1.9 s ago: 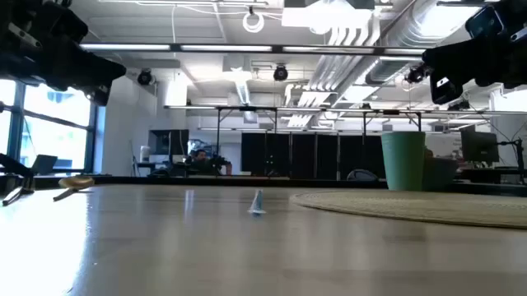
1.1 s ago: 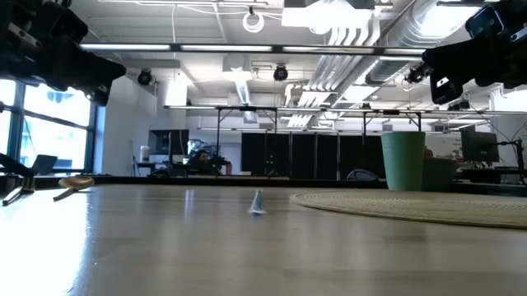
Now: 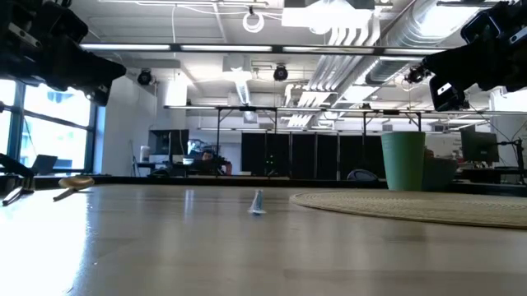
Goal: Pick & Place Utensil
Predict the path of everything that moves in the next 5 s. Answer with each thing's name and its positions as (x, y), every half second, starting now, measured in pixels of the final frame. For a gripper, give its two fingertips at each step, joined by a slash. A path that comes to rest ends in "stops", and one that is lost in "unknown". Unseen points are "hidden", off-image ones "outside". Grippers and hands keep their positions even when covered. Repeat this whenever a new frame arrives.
robot's right gripper: (425, 61)/(424, 62) (421, 27)/(420, 28) (417, 24)/(416, 24) (409, 52)/(409, 53) (393, 66)/(393, 66) (408, 85)/(410, 86) (415, 108)/(436, 116) (417, 144)/(448, 149) (402, 156)/(429, 160) (395, 151)/(419, 151) (392, 149)/(412, 146)

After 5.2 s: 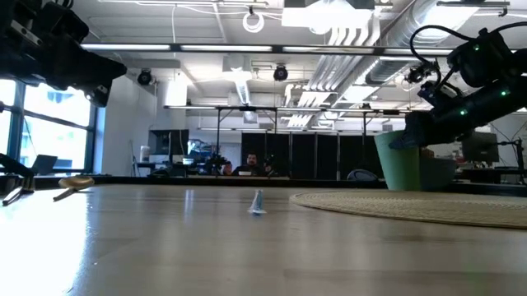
green cup: (399, 160) (395, 160) (393, 157) (386, 149) (388, 150) (391, 156) (392, 157) (392, 158) (391, 158) (390, 158) (394, 157)
robot's right gripper: (389, 145)/(408, 143) (386, 141)/(403, 141) (386, 141)/(402, 140) (382, 132)/(393, 135) (390, 129)/(393, 138) (392, 137)/(395, 143) (393, 138)/(396, 144) (395, 148)/(397, 153) (389, 152)/(394, 154) (375, 149)/(381, 149) (371, 147)/(375, 149)

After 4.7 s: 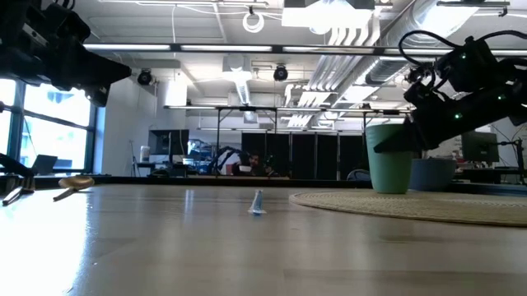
green cup: (390, 158) (398, 156) (406, 153) (424, 145) (432, 151) (434, 157) stops
robot's right gripper: (372, 151)/(377, 151) (373, 146)/(378, 148) (389, 144)/(396, 148) (404, 137)/(415, 140) (411, 147)/(428, 149) (412, 154)/(431, 155) (411, 156)/(430, 158) (416, 156)/(438, 160) (422, 161)/(451, 170) (440, 166)/(475, 175) (444, 140)/(474, 159)

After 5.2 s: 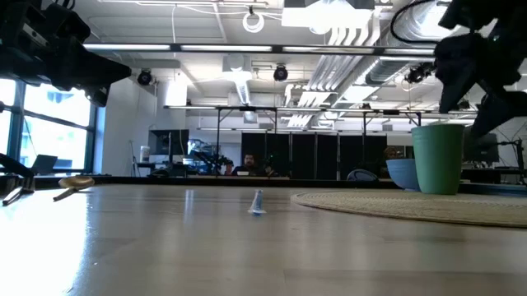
blue bowl: (422, 174) (422, 174) (422, 174) (422, 174) (422, 174) (422, 174) (422, 174) (422, 174) (419, 174) (415, 170) (403, 155)
robot's right gripper: (441, 113)/(469, 138) (415, 51)/(434, 86) (377, 90)/(401, 104) (360, 121)/(384, 128) (368, 155)/(395, 155) (373, 167)/(395, 166) (378, 166)/(390, 166) (384, 167)/(389, 166) (385, 166)/(385, 166) (386, 164)/(386, 164) (377, 147)/(377, 147)

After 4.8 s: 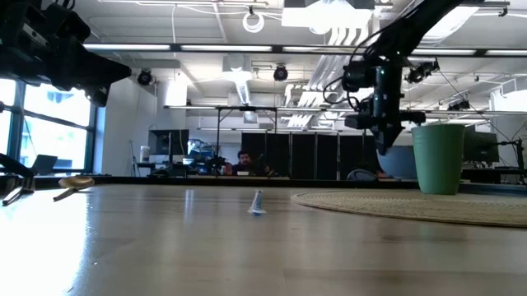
blue bowl: (410, 163) (394, 144) (374, 113) (379, 98) (398, 97) (421, 123) (434, 152) (438, 164) (437, 167) (440, 168) (443, 169)
robot's right gripper: (381, 154)/(382, 154) (367, 133)/(367, 133) (348, 104)/(348, 104) (348, 86)/(348, 86) (374, 68)/(374, 68) (393, 106)/(393, 106) (425, 132)/(425, 132) (426, 153)/(426, 152) (425, 152)/(424, 152) (430, 153)/(430, 153) (435, 154)/(435, 154)

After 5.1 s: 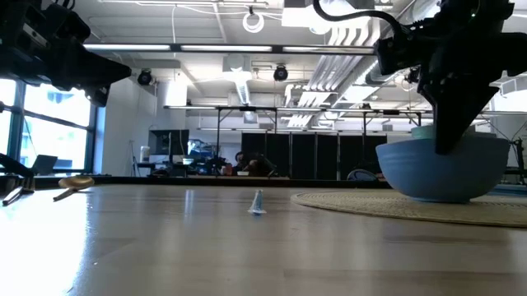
wrapped blue straw: (258, 201) (258, 201) (258, 201) (258, 201) (258, 201) (258, 201) (281, 199) (305, 196) (331, 133) (369, 60) (409, 47)
robot's right gripper: (439, 155)/(438, 154) (441, 155)/(440, 154) (440, 151)/(436, 149) (369, 81)/(371, 87) (273, 108)/(286, 115) (248, 172)/(264, 174) (253, 193)/(263, 193) (259, 193)/(259, 193) (256, 140)/(256, 140) (323, 14)/(323, 14) outside

